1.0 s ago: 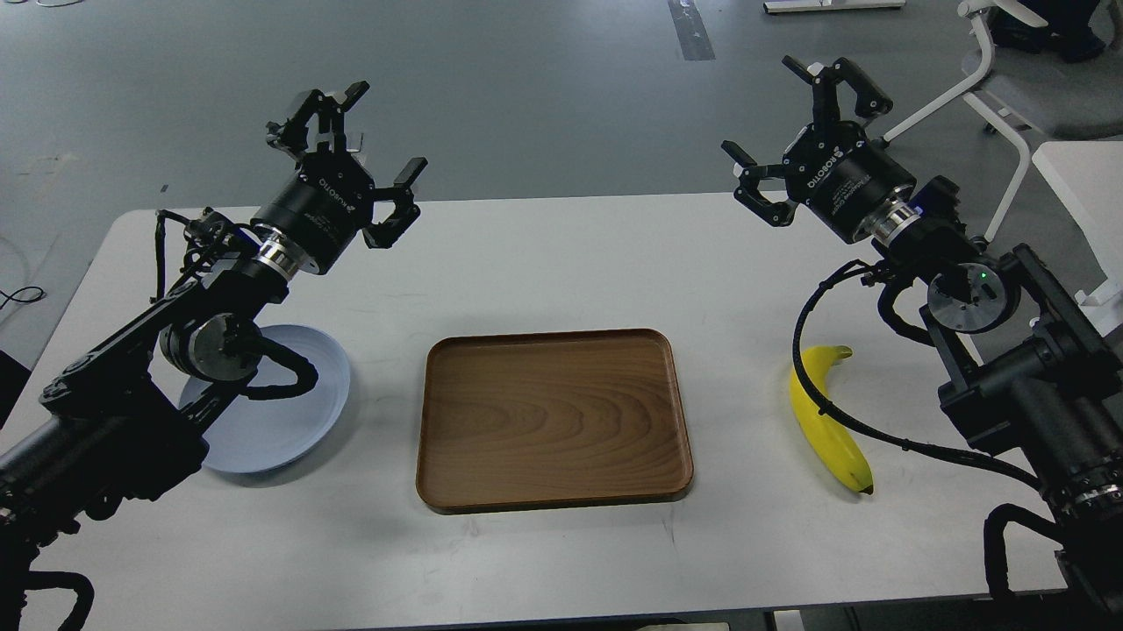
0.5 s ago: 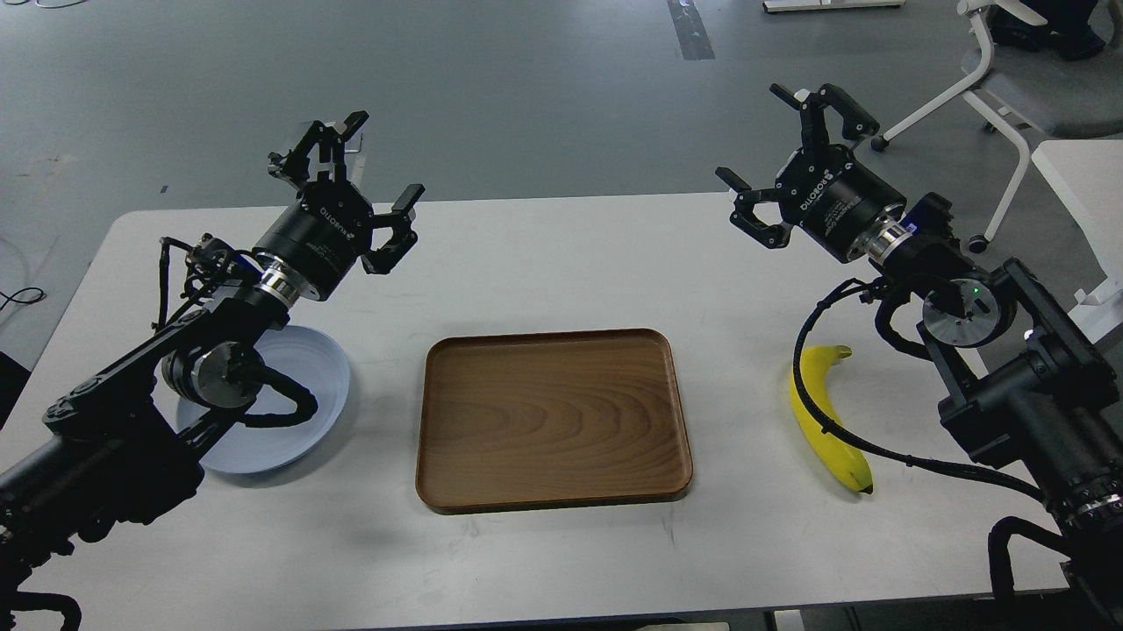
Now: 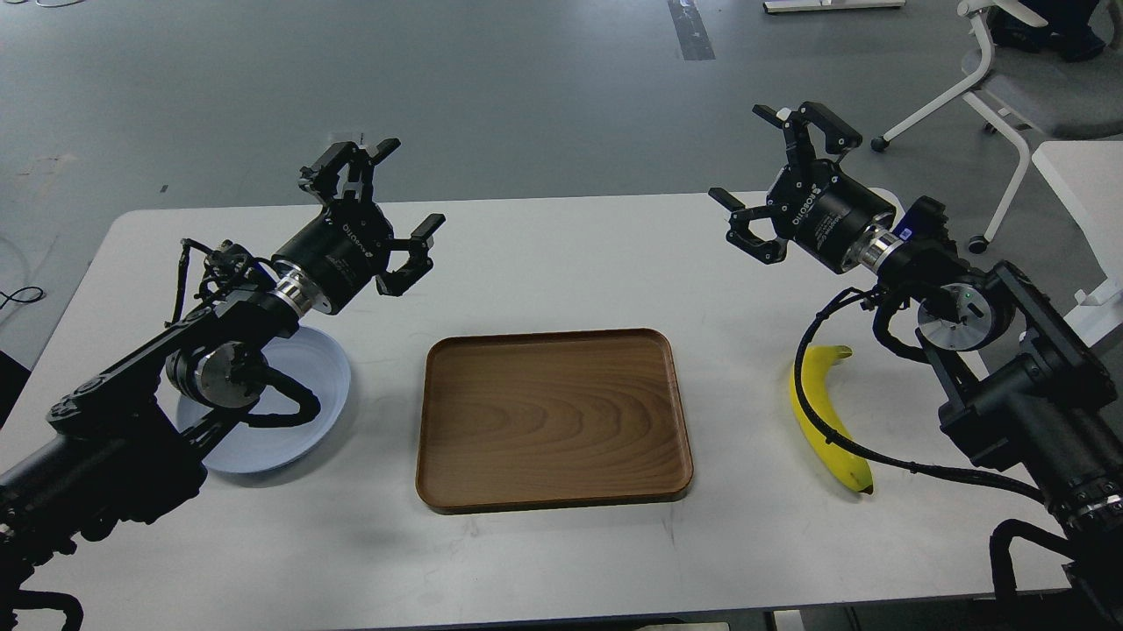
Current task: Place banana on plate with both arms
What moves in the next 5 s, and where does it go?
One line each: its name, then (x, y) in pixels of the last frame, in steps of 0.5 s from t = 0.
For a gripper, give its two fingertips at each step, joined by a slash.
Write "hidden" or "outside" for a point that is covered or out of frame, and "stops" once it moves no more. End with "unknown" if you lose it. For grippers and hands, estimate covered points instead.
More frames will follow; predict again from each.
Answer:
light blue plate: (265, 400) (265, 400) (265, 400) (265, 400) (265, 400) (265, 400) (265, 400) (272, 403) (290, 402) (409, 381) (510, 402)
robot's left gripper: (390, 145)/(434, 213) (396, 149)/(437, 217) (401, 153)/(439, 222) (410, 160)/(428, 229) (289, 265)/(230, 270) (216, 361)/(158, 370) (200, 387)/(155, 395) (201, 394)/(201, 394) (196, 394)/(196, 394) (329, 333)/(329, 333) (480, 337)/(480, 337)

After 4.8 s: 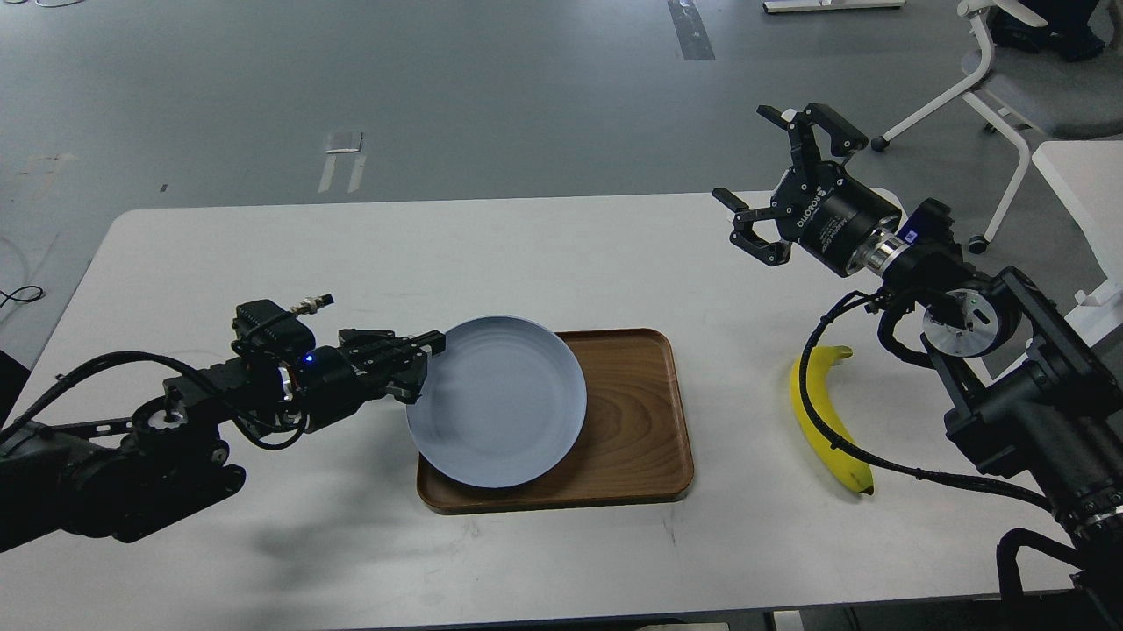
light blue plate: (497, 401) (541, 405) (571, 409) stops
yellow banana: (825, 419) (825, 419) (825, 419) (825, 419) (825, 419) (825, 419) (822, 415) (790, 363) (663, 370) (592, 395) (582, 407)
robot's left gripper: (443, 346)/(443, 346) (516, 353)/(516, 353) (538, 359)/(519, 346) (539, 303)/(491, 294) (426, 75)/(427, 147) (402, 94)/(411, 166) (397, 104)/(405, 175) (394, 125)/(397, 194) (390, 125)/(394, 194) (376, 123)/(380, 192) (373, 123)/(377, 191)
robot's right gripper: (766, 111)/(720, 188) (772, 121)/(727, 197) (772, 122)/(727, 197) (781, 121)/(736, 196) (799, 241)/(856, 250) (787, 380)/(848, 377) (809, 402)/(810, 402) (804, 389)/(804, 389) (618, 316)/(618, 316) (575, 396)/(575, 396) (547, 391)/(604, 372)

